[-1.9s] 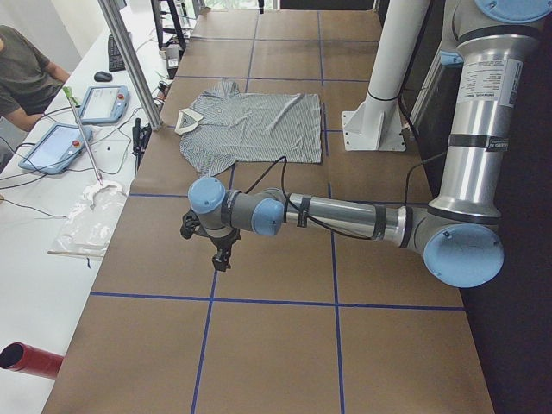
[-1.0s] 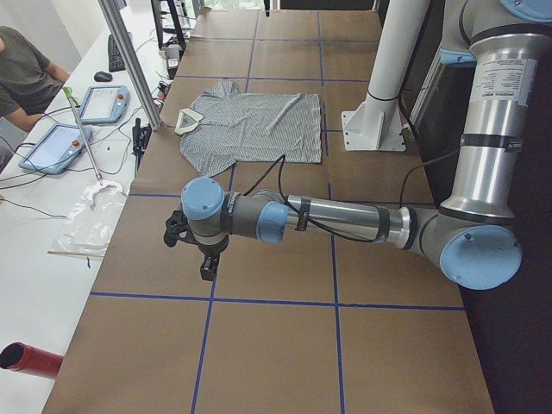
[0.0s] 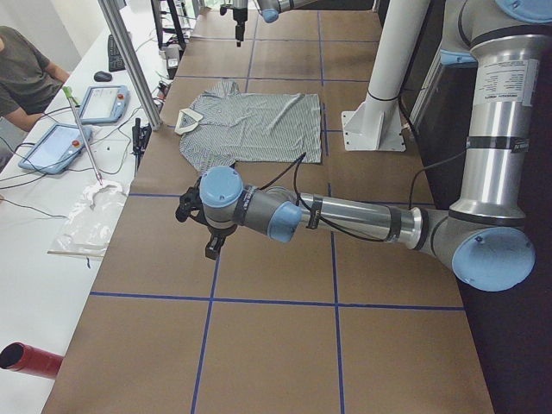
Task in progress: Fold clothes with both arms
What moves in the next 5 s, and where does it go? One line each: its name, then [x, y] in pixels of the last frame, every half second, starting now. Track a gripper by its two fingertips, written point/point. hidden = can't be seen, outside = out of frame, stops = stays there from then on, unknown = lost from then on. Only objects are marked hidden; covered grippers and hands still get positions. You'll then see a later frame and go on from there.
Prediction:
robot's left gripper: [216, 252]/[229, 224] [216, 245]/[230, 219] [217, 243]/[231, 216] [216, 242]/[231, 215] [216, 233]/[230, 207] [217, 231]/[231, 205] [217, 228]/[231, 202] [215, 208]/[227, 183] [212, 180]/[216, 159] [200, 181]/[202, 165] [204, 183]/[206, 171]
robot's right gripper: [236, 52]/[240, 47] [217, 74]/[224, 68] [216, 83]/[223, 78] [220, 84]/[223, 81] [221, 83]/[221, 83] [219, 100]/[219, 100] [214, 108]/[214, 108] [209, 108]/[216, 103] [221, 95]/[229, 91] [231, 86]/[238, 82] [232, 84]/[239, 81]

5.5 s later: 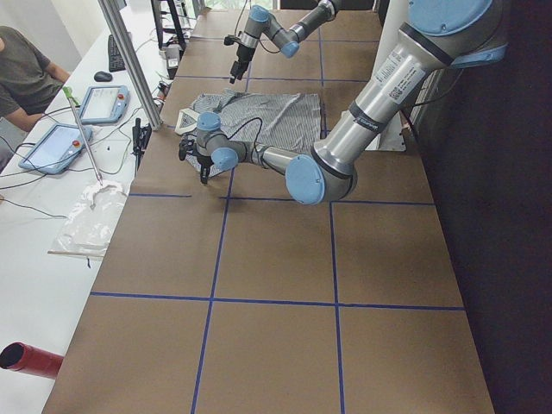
robot's left gripper: [206, 183]/[207, 176] [205, 165]/[205, 165] [209, 143]/[209, 143] [210, 138]/[210, 138] [217, 129]/[218, 124] [230, 128]/[232, 114] stops
robot's right gripper: [232, 84]/[239, 81] [232, 84]/[239, 81] [233, 85]/[239, 81] [233, 85]/[240, 81] [237, 83]/[243, 80] [257, 86]/[265, 84] [286, 93]/[296, 88] [302, 96]/[312, 91] [308, 97]/[316, 92] [313, 97]/[316, 95] [317, 93]/[317, 93]

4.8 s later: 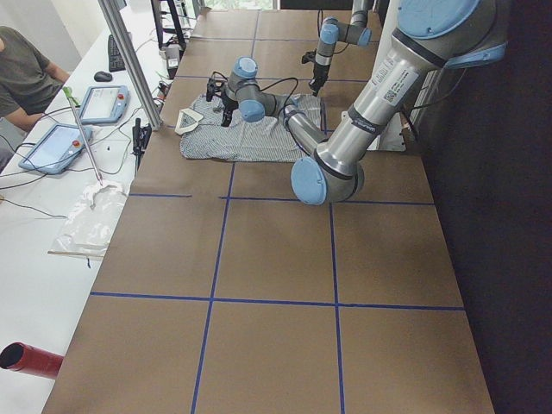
robot's left gripper: [224, 127]/[226, 113] [249, 132]/[249, 117] [303, 150]/[300, 137] [314, 164]/[310, 151] [316, 166]/[312, 154] [317, 164]/[315, 157] [323, 159]/[323, 159] [336, 137]/[336, 137] [297, 126]/[297, 125] [246, 137]/[246, 136] [226, 145]/[226, 144]
robot's right gripper: [316, 96]/[316, 96] [319, 91]/[319, 91] [321, 91]/[322, 91] [321, 91]/[322, 91] [321, 91]/[322, 90] [322, 91]/[322, 90] [323, 90]/[323, 90] [326, 79]/[327, 79] [289, 77]/[289, 76] [244, 78]/[244, 77] [225, 80]/[226, 80]

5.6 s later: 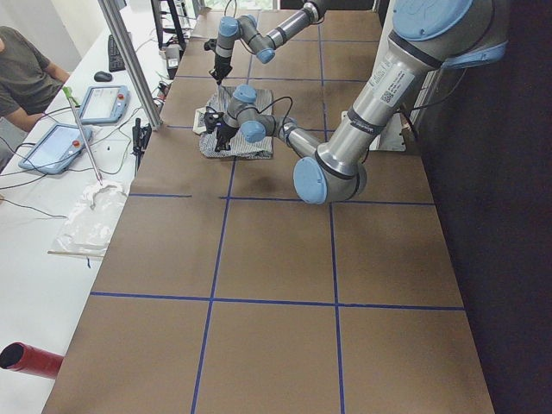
striped polo shirt: [236, 123] [236, 123] [236, 123] [236, 123] [236, 123] [239, 123] [243, 122] [251, 120] [269, 117] [286, 114] [290, 113]
robot's left gripper: [217, 152]/[217, 152] [203, 153]/[203, 150] [202, 152]/[201, 146] [206, 150]/[205, 143] [207, 150]/[206, 143] [207, 149]/[206, 142] [207, 147]/[207, 139] [221, 139]/[220, 131] [254, 139]/[252, 130] [275, 150]/[272, 140] [282, 152]/[278, 142]
robot's right gripper: [219, 86]/[220, 86] [215, 87]/[221, 85] [218, 82]/[227, 80] [246, 86]/[255, 83] [260, 94]/[268, 90] [265, 95]/[271, 92] [276, 93]/[277, 92] [309, 90]/[309, 89] [337, 88]/[337, 88] [332, 86]/[338, 81] [313, 76]/[324, 72]

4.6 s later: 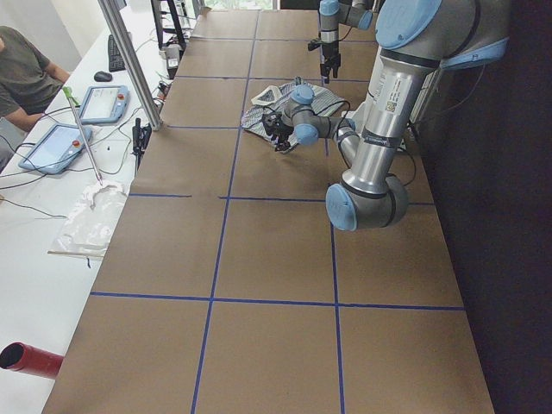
striped polo shirt: [290, 113] [290, 113] [290, 113] [289, 113] [279, 118] [263, 128] [259, 130] stops
robot's left gripper: [277, 151]/[273, 141] [284, 153]/[280, 143] [285, 155]/[283, 147] [281, 150]/[281, 150] [258, 148]/[258, 148] [211, 148]/[211, 147] [200, 144]/[200, 140] [219, 145]/[220, 135] [226, 144]/[228, 133] stops
robot's right gripper: [327, 84]/[335, 78] [311, 76]/[322, 71] [310, 75]/[321, 71] [310, 75]/[321, 70] [305, 74]/[317, 70] [279, 66]/[292, 65] [259, 72]/[272, 70] [250, 90]/[261, 86] [266, 107]/[275, 101] [282, 116]/[285, 106] [293, 116]/[291, 105]

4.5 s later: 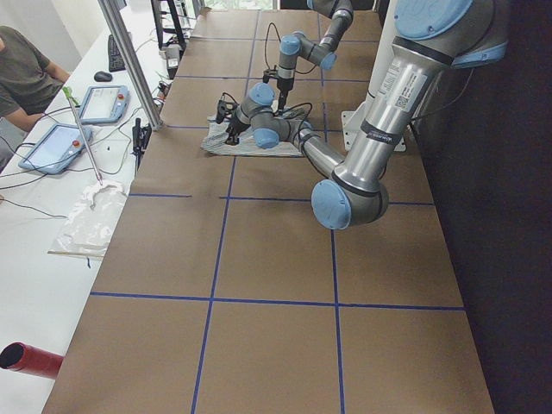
robot's left gripper: [227, 144]/[228, 133] [228, 144]/[229, 133] [229, 143]/[229, 132] [229, 143]/[229, 132] [229, 143]/[229, 132] [229, 143]/[229, 132] [229, 143]/[229, 132] [234, 135]/[234, 124] [239, 134]/[239, 123] stops
robot's right gripper: [281, 115]/[284, 106] [293, 116]/[291, 105] [295, 115]/[294, 110] [297, 112]/[297, 112] [299, 107]/[299, 107] [304, 108]/[303, 106] [293, 107]/[291, 96] [261, 110]/[261, 97] [243, 117]/[243, 103] [243, 122]/[243, 109] [248, 124]/[248, 110]

